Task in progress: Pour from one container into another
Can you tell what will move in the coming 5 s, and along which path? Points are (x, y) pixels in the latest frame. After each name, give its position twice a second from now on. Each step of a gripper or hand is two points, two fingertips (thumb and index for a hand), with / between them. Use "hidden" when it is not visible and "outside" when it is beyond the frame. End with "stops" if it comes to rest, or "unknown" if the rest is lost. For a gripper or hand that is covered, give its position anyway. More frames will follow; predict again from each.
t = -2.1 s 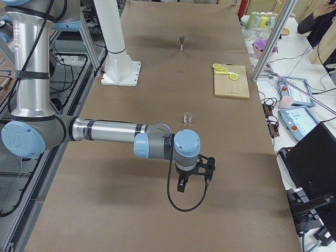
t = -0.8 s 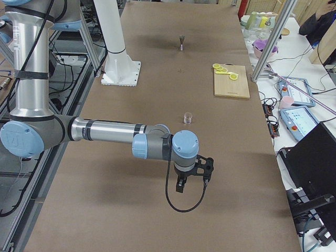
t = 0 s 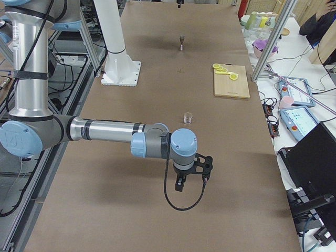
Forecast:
person's hand: (332, 5)/(333, 2) (331, 6)/(333, 2) (331, 7)/(332, 3) (331, 8)/(332, 4) (331, 8)/(332, 4) (330, 8)/(333, 4) (331, 9)/(333, 4) (332, 10)/(334, 6) stops
robot's left gripper: (182, 4)/(179, 8) (180, 12)/(174, 15) (178, 16)/(171, 18) (176, 21)/(169, 24) (175, 25)/(169, 29) (175, 25)/(169, 30) (170, 28)/(164, 34) (168, 30)/(163, 36) (169, 31)/(164, 37) (174, 35)/(170, 41) (180, 38)/(177, 44)
robot's right gripper: (186, 167)/(181, 186) (187, 162)/(183, 181) (190, 155)/(187, 174) (197, 136)/(199, 153) (198, 111)/(205, 125) (194, 109)/(202, 121) (192, 114)/(203, 125) (185, 118)/(199, 126) (181, 121)/(197, 125) (185, 122)/(196, 125) (184, 127)/(200, 129)

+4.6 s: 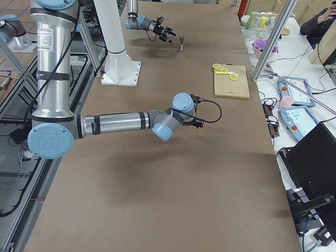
metal jigger: (182, 43) (182, 43) (182, 43) (182, 43) (182, 42) (183, 39) (184, 37) (188, 37) (193, 38) (199, 40) (204, 41)
robot's left gripper: (175, 36)/(171, 42) (180, 38)/(177, 45) (182, 39)/(179, 45) (185, 40)/(183, 46) (187, 40)/(185, 46) (187, 42)/(187, 44) (188, 39)/(188, 40) (193, 40)/(193, 41) (199, 44)/(199, 46) (205, 43)/(204, 45) (209, 44)/(207, 46)
robot's right gripper: (185, 124)/(197, 126) (183, 126)/(199, 128) (183, 127)/(198, 129) (184, 124)/(199, 126) (184, 120)/(199, 122) (182, 119)/(196, 121) (180, 119)/(194, 121) (179, 119)/(193, 121) (179, 120)/(193, 121) (182, 120)/(195, 121) (183, 119)/(196, 121)

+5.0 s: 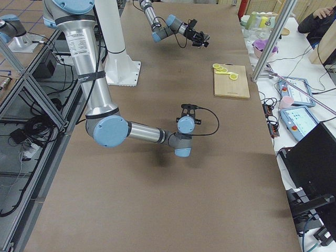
metal jigger: (204, 41) (201, 42) (197, 43) (192, 46) (185, 50) (182, 51) (180, 51) (178, 51) (179, 52) (181, 51) (182, 50)
person's hand: (327, 14)/(331, 11) (328, 10)/(332, 8) (328, 7)/(333, 4) stops
robot's left gripper: (209, 44)/(207, 46) (206, 44)/(205, 46) (204, 44)/(203, 45) (195, 51)/(193, 52) (189, 55)/(187, 56) (187, 55)/(185, 57) (184, 57)/(182, 58) (182, 56)/(180, 57) (183, 57)/(181, 58) (186, 56)/(184, 57) (187, 55)/(185, 56)
robot's right gripper: (183, 119)/(196, 120) (184, 119)/(197, 120) (184, 119)/(196, 120) (184, 119)/(196, 120) (183, 119)/(195, 120) (183, 119)/(194, 120) (184, 119)/(192, 120) (185, 118)/(192, 119) (189, 114)/(196, 115) (196, 106)/(204, 108) (205, 93)/(213, 94)

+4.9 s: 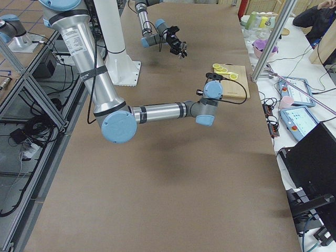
small clear glass cup: hidden hidden hidden (193, 65) (187, 60) (181, 55) (177, 51) (177, 50) (177, 49) (178, 48) (179, 47)
robot's right gripper: (204, 96)/(212, 97) (205, 85)/(212, 87) (200, 79)/(207, 80) (188, 65)/(195, 66) (178, 56)/(185, 58) (175, 54)/(182, 55) stops

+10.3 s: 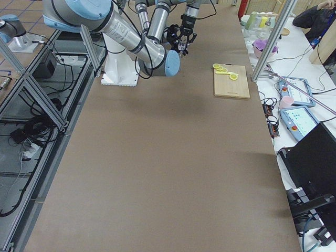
small clear glass cup: (183, 44) (183, 44) (184, 44) (187, 43) (189, 43) (191, 48) (192, 55) (192, 63) (193, 67) hidden hidden
person's hand: (330, 7)/(334, 4) (330, 7)/(334, 4) (330, 7)/(334, 4) (330, 7)/(334, 4) (330, 7)/(334, 4) (330, 7)/(334, 4) (330, 7)/(334, 5) (327, 9)/(330, 8) (326, 11)/(329, 11) (328, 12)/(331, 11) (330, 13)/(333, 11)
robot's left gripper: (188, 53)/(186, 54) (188, 53)/(186, 54) (188, 53)/(186, 54) (188, 53)/(186, 54) (188, 53)/(186, 54) (188, 53)/(186, 54) (188, 53)/(186, 54) (191, 52)/(189, 53) (193, 48)/(192, 50) (196, 41)/(194, 42) (198, 35)/(197, 36)
robot's right gripper: (178, 48)/(184, 50) (178, 48)/(185, 50) (179, 47)/(186, 49) (182, 47)/(190, 48) (185, 47)/(193, 48) (187, 53)/(194, 52) (188, 60)/(196, 60) (189, 68)/(197, 67) (190, 75)/(198, 75) (190, 86)/(198, 86) (190, 98)/(197, 99)

